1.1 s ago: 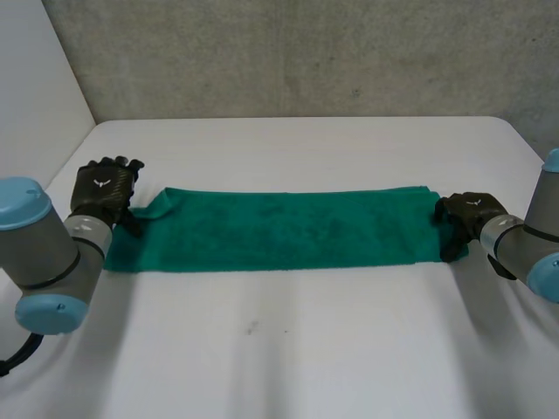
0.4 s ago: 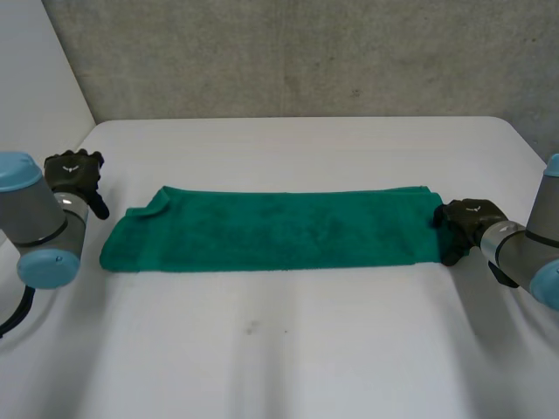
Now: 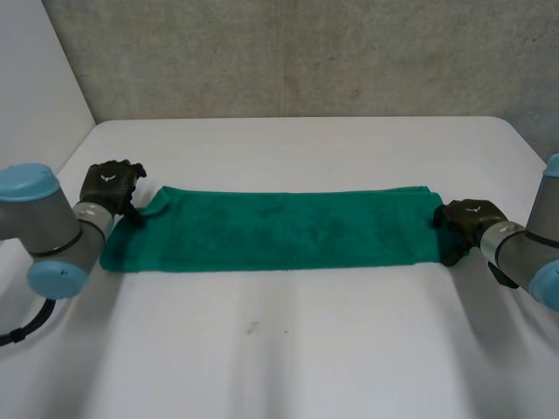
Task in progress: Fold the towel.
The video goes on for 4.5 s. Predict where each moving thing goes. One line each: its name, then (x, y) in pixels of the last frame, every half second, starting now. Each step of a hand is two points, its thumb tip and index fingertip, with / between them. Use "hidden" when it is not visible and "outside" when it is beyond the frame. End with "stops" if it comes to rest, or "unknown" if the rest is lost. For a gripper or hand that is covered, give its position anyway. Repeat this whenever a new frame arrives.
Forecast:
green towel: (284, 230) (284, 230) (370, 240) (353, 242) (335, 245) (320, 248) (308, 252) (294, 255) (282, 256) (281, 258)
left robot hand: (141, 224)/(144, 175) (127, 220)/(127, 164) (142, 242)/(147, 175) (192, 240)/(200, 170) (242, 238)/(254, 166) (256, 241)/(268, 166) (216, 251)/(224, 174) (207, 243)/(210, 164) (240, 250)/(239, 175) (256, 293)/(251, 226)
right robot hand: (446, 263)/(435, 224) (448, 262)/(437, 224) (555, 243)/(536, 203) (493, 256)/(472, 207) (432, 270)/(408, 210) (388, 271)/(360, 206) (369, 256)/(336, 190) (334, 251)/(296, 184) (306, 267)/(277, 201) (321, 279)/(306, 220)

